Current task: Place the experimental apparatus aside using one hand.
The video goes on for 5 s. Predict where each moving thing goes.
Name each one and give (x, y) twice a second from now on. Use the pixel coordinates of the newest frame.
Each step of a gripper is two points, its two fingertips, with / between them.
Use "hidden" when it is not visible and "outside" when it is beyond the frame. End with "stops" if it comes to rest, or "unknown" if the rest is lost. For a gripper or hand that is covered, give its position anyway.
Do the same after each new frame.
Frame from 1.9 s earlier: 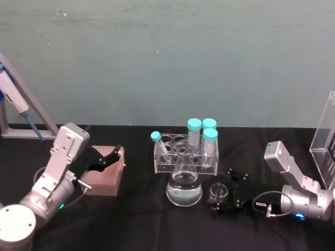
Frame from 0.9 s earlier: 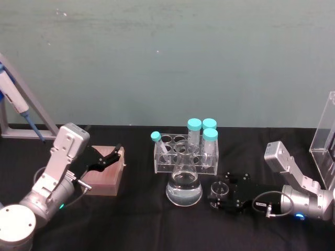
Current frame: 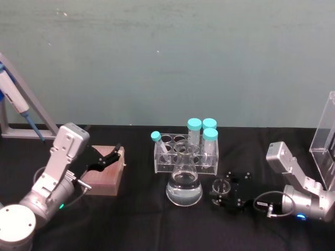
small glass beaker: (220, 192) (225, 183) (237, 167) (251, 156) (262, 149) (268, 146) (276, 144) (283, 144) (289, 144) (289, 147) (288, 148)
robot's right gripper: (212, 194)/(218, 180) (216, 183)/(223, 169) (228, 166)/(238, 154) (243, 152)/(256, 142) (255, 144)/(269, 138) (261, 140)/(276, 134) (271, 139)/(286, 134) (279, 136)/(295, 133) (282, 138)/(298, 135) (282, 142)/(298, 138) (282, 142)/(298, 139)

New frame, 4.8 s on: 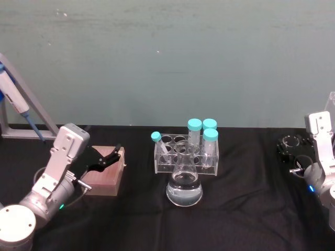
robot's right gripper: (282, 142)/(297, 139) (282, 143)/(298, 139) (281, 143)/(298, 139) (276, 144)/(305, 138) (274, 140)/(303, 131) (267, 132)/(296, 120) (250, 138)/(277, 121) (237, 153)/(260, 134) (223, 164)/(242, 142) (213, 168)/(229, 144) (203, 169)/(217, 144)

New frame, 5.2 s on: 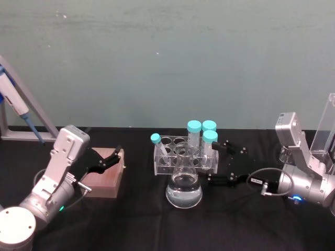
robot's right gripper: (200, 170)/(214, 144) (195, 169)/(208, 145) (191, 171)/(203, 146) (188, 166)/(200, 142) (185, 168)/(195, 143) (182, 165)/(192, 141) (178, 168)/(188, 143) (178, 168)/(188, 144) (178, 167)/(188, 143) (178, 167)/(188, 143) (180, 162)/(186, 148)

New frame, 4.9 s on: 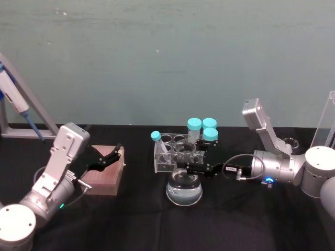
conical glass flask with liquid: (184, 177) (185, 176) (186, 176) (188, 175) (196, 174) (209, 172) (222, 169) (237, 166) (254, 163) (269, 161) (281, 159)
robot's right gripper: (179, 163)/(186, 146) (181, 160)/(185, 149) (181, 161)/(186, 150) (184, 160)/(189, 148) (193, 158)/(198, 147) (206, 156)/(213, 145) (217, 154)/(225, 143) (235, 149)/(244, 140) (251, 143)/(262, 135) (266, 142)/(278, 135) (280, 138)/(292, 132)

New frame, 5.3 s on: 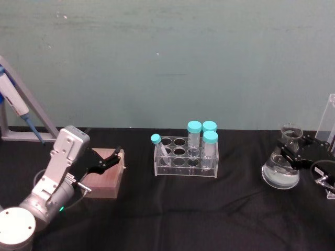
conical glass flask with liquid: (284, 160) (286, 161) (290, 162) stops
robot's right gripper: (281, 139)/(294, 134) (283, 140)/(295, 135) (289, 141)/(301, 136) (291, 142)/(303, 137) (290, 143)/(303, 138) (290, 143)/(303, 138) (289, 143)/(303, 137) (284, 145)/(309, 135) (283, 146)/(310, 136) (285, 145)/(313, 134) (290, 135)/(321, 122)

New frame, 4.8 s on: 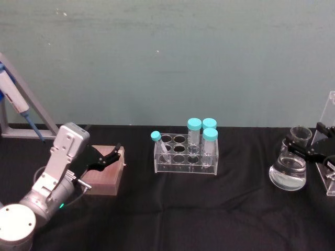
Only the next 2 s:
robot's right gripper: (289, 140)/(318, 128) (287, 130)/(317, 117) (264, 146)/(289, 125) (261, 163)/(284, 141) (261, 162)/(285, 140)

